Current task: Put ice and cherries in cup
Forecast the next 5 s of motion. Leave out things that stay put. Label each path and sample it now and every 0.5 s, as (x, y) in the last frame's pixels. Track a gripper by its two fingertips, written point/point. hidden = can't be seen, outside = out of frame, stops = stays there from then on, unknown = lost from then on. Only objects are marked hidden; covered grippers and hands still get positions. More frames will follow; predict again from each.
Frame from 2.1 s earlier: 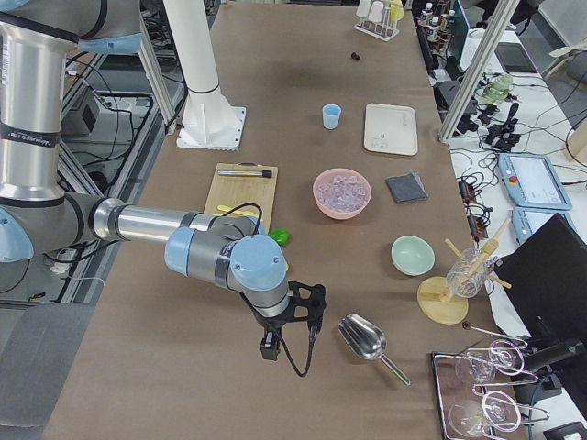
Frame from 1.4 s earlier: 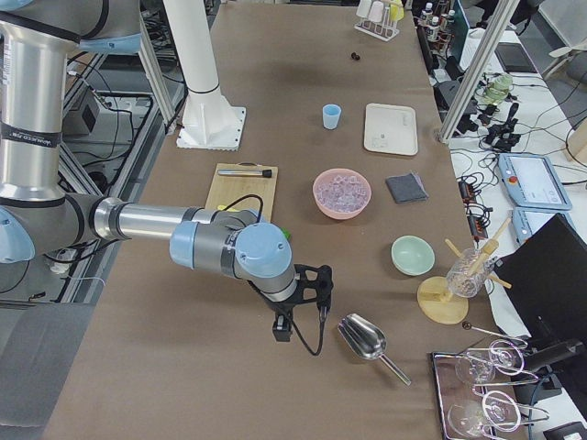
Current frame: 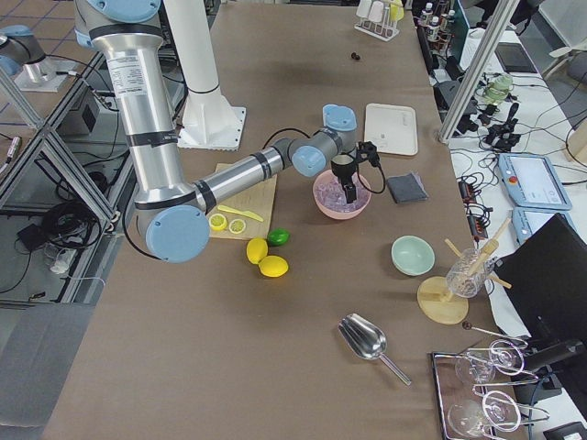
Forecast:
clear ice cube: (342, 198) (342, 198) (342, 198) (342, 198) (345, 189) (350, 174) (343, 133) (338, 110) (335, 99) hidden hidden
robot's right gripper: (342, 183)/(350, 202) (336, 185)/(341, 202) (332, 195)/(337, 208) (335, 195)/(340, 205) (341, 194)/(342, 198) (346, 172)/(348, 176) (340, 127)/(340, 131) (335, 100)/(334, 103) (333, 95)/(332, 100) (334, 98)/(332, 110) (337, 140)/(341, 156)

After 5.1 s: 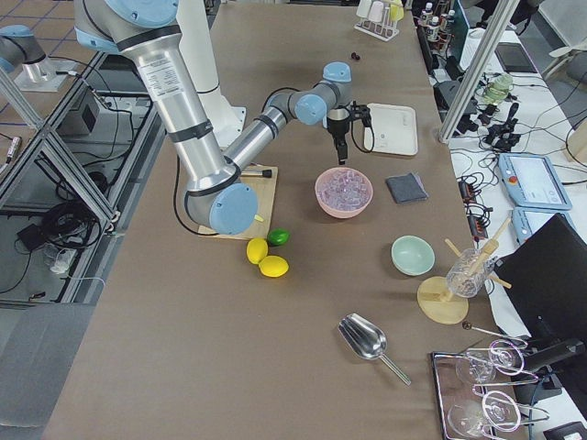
clear ice cube: (337, 203) (337, 203) (337, 203) (337, 203) (337, 202) (337, 171) (338, 139) (338, 107) (335, 108) hidden hidden
robot's left gripper: (346, 1)/(345, 8) (346, 1)/(345, 7) (347, 1)/(345, 7) (347, 0)/(346, 7) (347, 1)/(346, 7) (347, 1)/(346, 7) (347, 1)/(346, 7) (347, 1)/(346, 7) (347, 1)/(346, 7) (349, 1)/(348, 7) (354, 11)/(355, 18)
robot's right gripper: (337, 148)/(342, 164) (334, 178)/(341, 194) (333, 192)/(340, 206) (330, 197)/(337, 208) (332, 199)/(336, 206) (340, 184)/(344, 191) (340, 136)/(342, 142) (341, 102)/(340, 107) (336, 101)/(335, 107) (334, 100)/(333, 114) (333, 148)/(337, 165)

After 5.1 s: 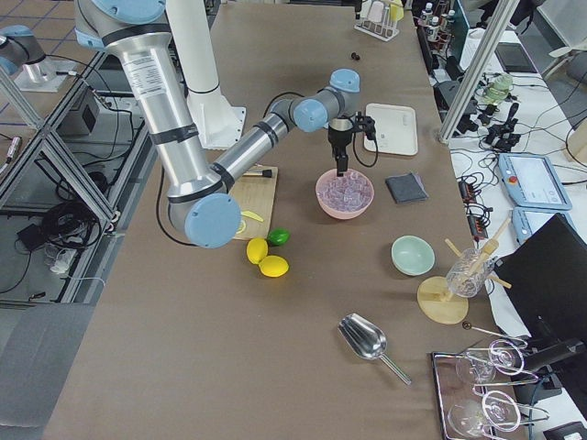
robot's left gripper: (354, 15)/(355, 22) (353, 33)/(351, 42) (353, 39)/(349, 48) (351, 46)/(345, 55) (354, 47)/(348, 57) (353, 51)/(349, 57) (352, 53)/(350, 56) (352, 52)/(349, 57) (351, 54)/(348, 59) (351, 57)/(350, 58) (356, 53)/(355, 55)
robot's right gripper: (335, 159)/(340, 177) (344, 230)/(353, 256) (324, 274)/(331, 307) (308, 288)/(314, 323) (308, 291)/(313, 327) (305, 295)/(310, 331) (303, 297)/(308, 334) (301, 299)/(306, 335) (299, 300)/(304, 337) stops

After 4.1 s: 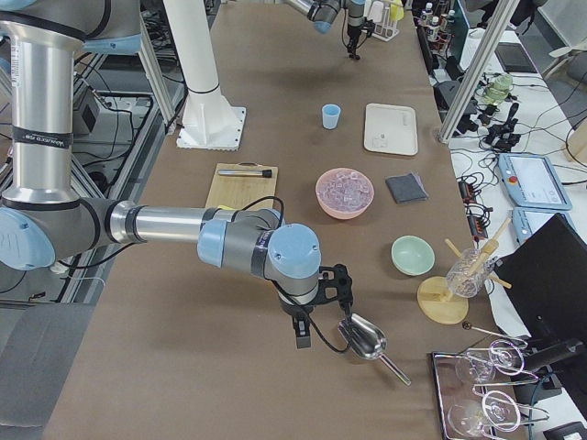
dark red cherries: (355, 56) (354, 58) (352, 60) (345, 69) (331, 86) (319, 100) hidden hidden hidden hidden hidden
robot's left gripper: (351, 54)/(348, 59) (352, 56)/(351, 58) (355, 53)/(354, 54) (332, 76)/(332, 77) (313, 95)/(313, 96) (313, 98)/(313, 99) (321, 100)/(321, 101) (324, 100)/(325, 105) (332, 81)/(335, 89) (349, 40)/(349, 47) (339, 13)/(338, 19)

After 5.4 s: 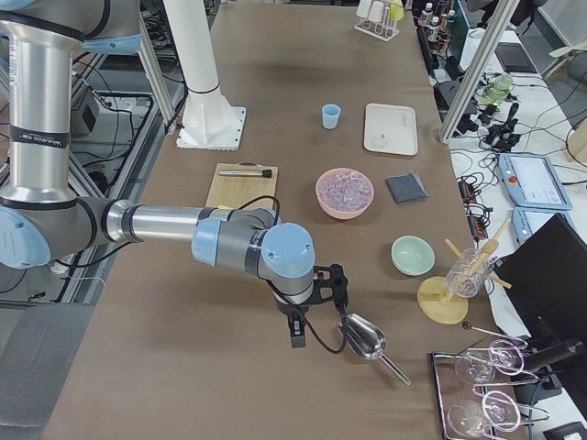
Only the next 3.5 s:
robot's left gripper: (333, 1)/(331, 7) outside outside outside outside outside stops
robot's right gripper: (296, 300)/(299, 337) (299, 296)/(304, 333) (309, 289)/(314, 324) (309, 292)/(314, 327) (313, 298)/(318, 333) stops

